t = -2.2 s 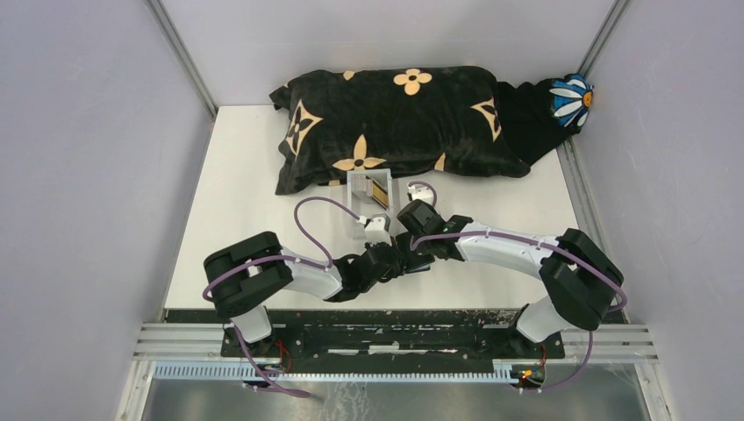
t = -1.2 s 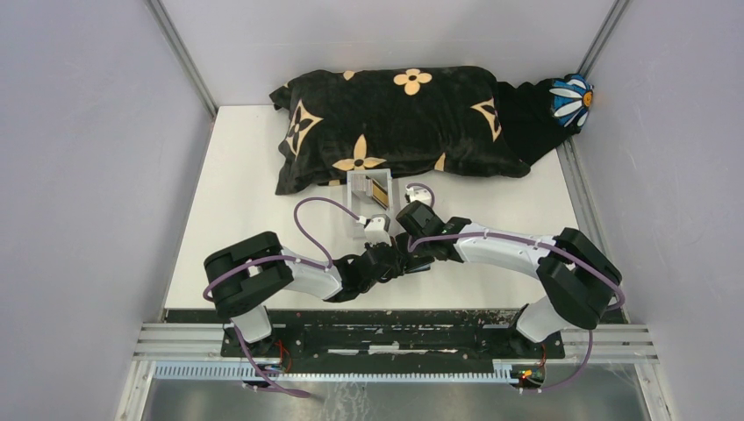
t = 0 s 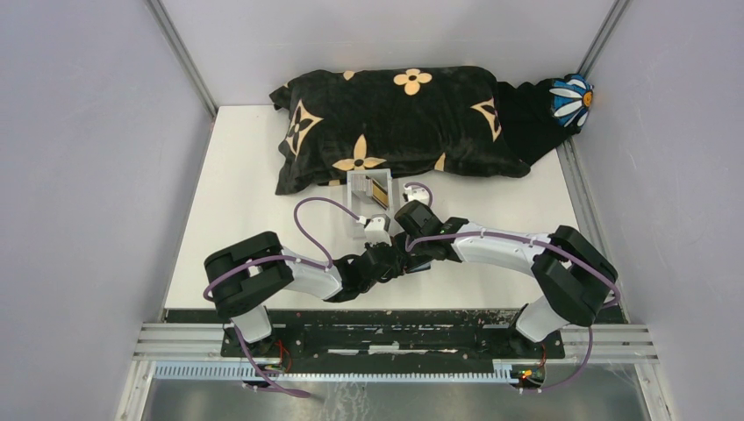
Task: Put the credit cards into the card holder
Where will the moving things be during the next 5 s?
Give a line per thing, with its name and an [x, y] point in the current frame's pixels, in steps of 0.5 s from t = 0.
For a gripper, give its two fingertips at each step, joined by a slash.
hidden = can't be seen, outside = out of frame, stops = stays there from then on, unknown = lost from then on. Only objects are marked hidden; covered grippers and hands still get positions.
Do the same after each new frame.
robot's left gripper: [405, 257]/[405, 257] [405, 256]/[405, 256] [405, 256]/[405, 256] [406, 256]/[406, 256] [407, 256]/[407, 256] [407, 256]/[407, 256] [404, 255]/[404, 255] [411, 232]/[412, 232] [418, 234]/[418, 234] [421, 234]/[421, 234] [418, 219]/[418, 219]

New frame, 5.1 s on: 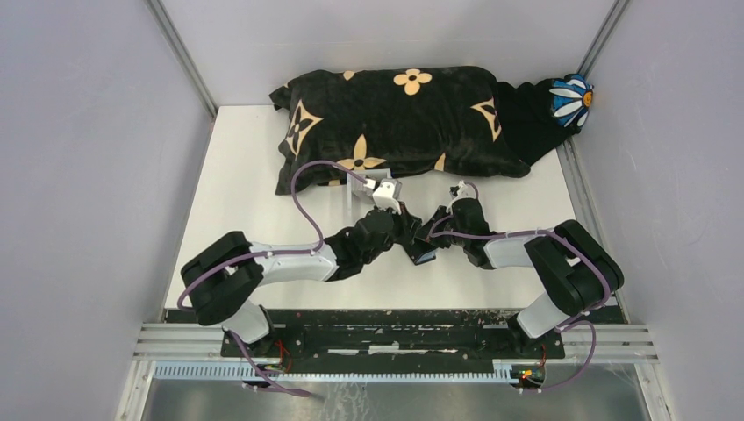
robot's left gripper: [419, 219]/[419, 219] [429, 224]/[429, 224] [411, 223]/[411, 223] [402, 233]/[402, 233] [397, 242]/[397, 242] [405, 247]/[405, 247] [412, 242]/[412, 242] [404, 242]/[404, 242] [391, 220]/[396, 220] [336, 200]/[365, 196] [296, 202]/[324, 192]
robot's right gripper: [416, 234]/[416, 234] [418, 232]/[418, 232] [416, 232]/[419, 233] [414, 237]/[418, 238] [423, 222]/[429, 222] [448, 238]/[448, 238] [445, 242]/[445, 242] [450, 241]/[451, 241] [458, 220]/[471, 220] [466, 200]/[494, 202] [467, 205]/[498, 208]

